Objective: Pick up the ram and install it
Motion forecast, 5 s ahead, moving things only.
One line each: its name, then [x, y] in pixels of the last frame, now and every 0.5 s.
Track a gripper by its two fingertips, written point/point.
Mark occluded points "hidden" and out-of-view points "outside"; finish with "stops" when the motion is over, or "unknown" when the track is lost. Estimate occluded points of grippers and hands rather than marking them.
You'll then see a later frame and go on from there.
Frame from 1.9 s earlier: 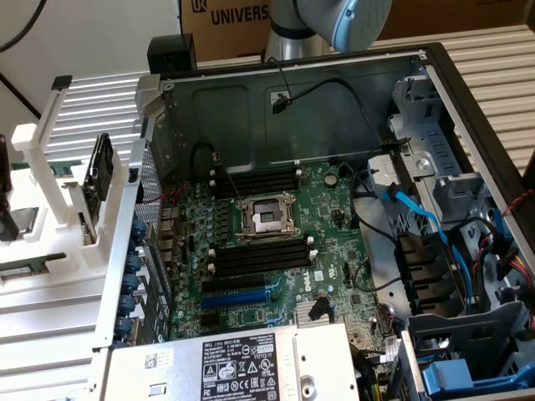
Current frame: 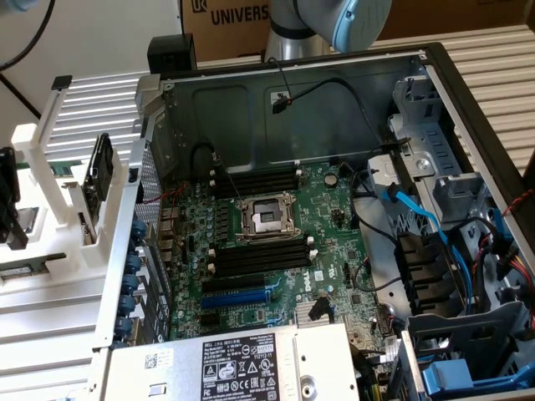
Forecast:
black robot gripper: [18, 248]/[22, 238] [17, 250]/[22, 239] [17, 253]/[22, 240] [18, 254]/[24, 241] [20, 255]/[26, 242] [22, 256]/[28, 243] [24, 259]/[30, 244] [25, 262]/[31, 247] [27, 264]/[32, 249] [29, 267]/[34, 252] [30, 268]/[35, 254]

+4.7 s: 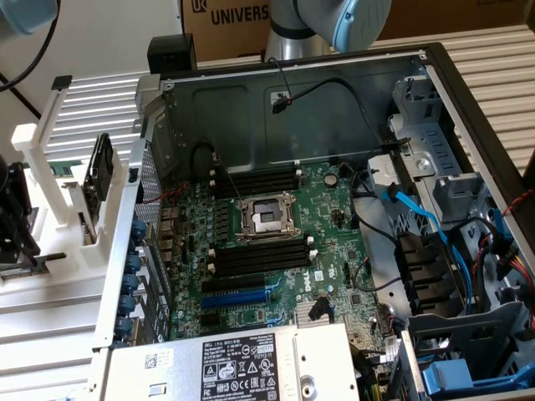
black robot gripper: [29, 267]/[34, 253] [30, 269]/[35, 254] [31, 270]/[36, 256] [32, 271]/[37, 257] [33, 271]/[37, 259] [34, 270]/[37, 261] stops

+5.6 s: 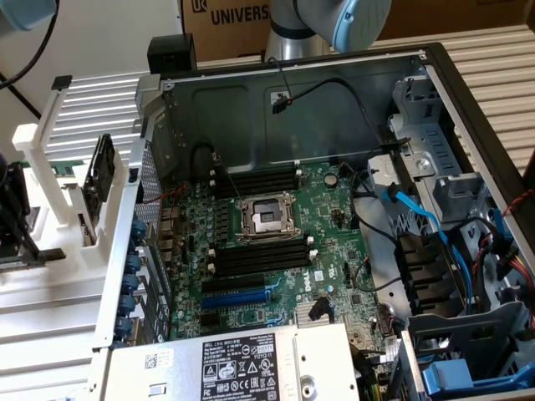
green RAM stick: [15, 260] [11, 248] [6, 237] [1, 223] [0, 209] [0, 191] [0, 175] [0, 165] [0, 155] [0, 139] [0, 114]
black robot gripper: [32, 261]/[33, 258] [25, 249]/[26, 246] [18, 237]/[19, 234] [9, 223]/[10, 220] [1, 208]/[2, 205] outside outside outside outside outside [9, 111]/[11, 108]

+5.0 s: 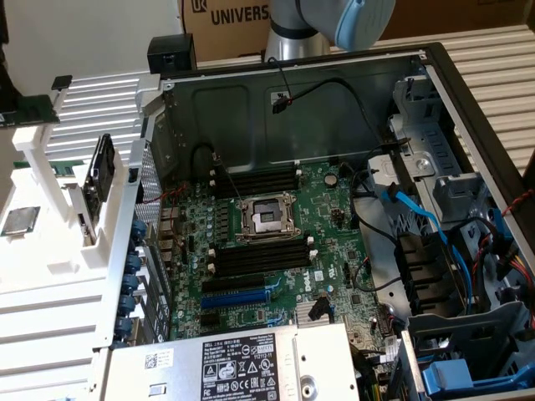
green RAM stick: [0, 114] [24, 106] [51, 98] [85, 92] [119, 87] [153, 81] [180, 79] [202, 81] [225, 82] [244, 88] [254, 109]
black robot gripper: [9, 111]/[11, 108] [34, 103]/[36, 99] [63, 95]/[65, 92] [99, 90]/[100, 86] [134, 84]/[135, 81] [169, 78]/[170, 75] [197, 77]/[197, 73] [219, 78]/[220, 75] [242, 79]/[242, 76] [262, 84]/[262, 81] [271, 106]/[271, 103]

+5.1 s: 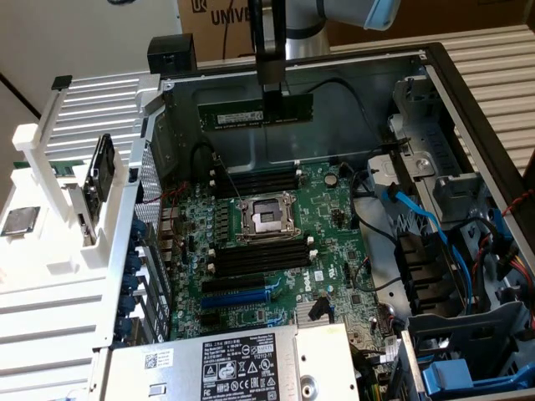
green RAM stick: [256, 113] [258, 121] [260, 127] [260, 127] [260, 128] [260, 129] [260, 130] [260, 137] [260, 145] [259, 156] [258, 167]
black robot gripper: [273, 110]/[273, 107] [275, 119]/[275, 115] [277, 124]/[277, 121] [277, 125]/[277, 122] [277, 126]/[277, 122] [277, 127]/[277, 123] [277, 128]/[277, 124] [277, 134]/[277, 131] [277, 143]/[277, 140] [276, 153]/[276, 150] [274, 165]/[274, 161]

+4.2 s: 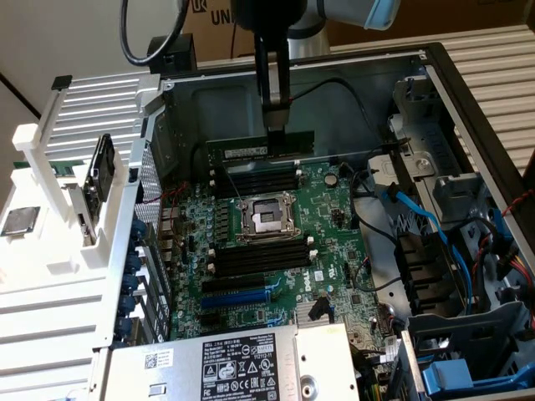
green RAM stick: [260, 149] [259, 160] [257, 172] [257, 182] [257, 190] [258, 198] [258, 200] [258, 203] [258, 209] [259, 215] [260, 221]
black robot gripper: [277, 146]/[277, 143] [275, 158]/[275, 154] [273, 169]/[273, 166] [272, 180]/[272, 177] [272, 189]/[272, 186] [273, 197]/[273, 194] [273, 199]/[273, 196] [273, 203]/[273, 199] [273, 208]/[273, 205] [273, 214]/[273, 211] [274, 220]/[274, 217]

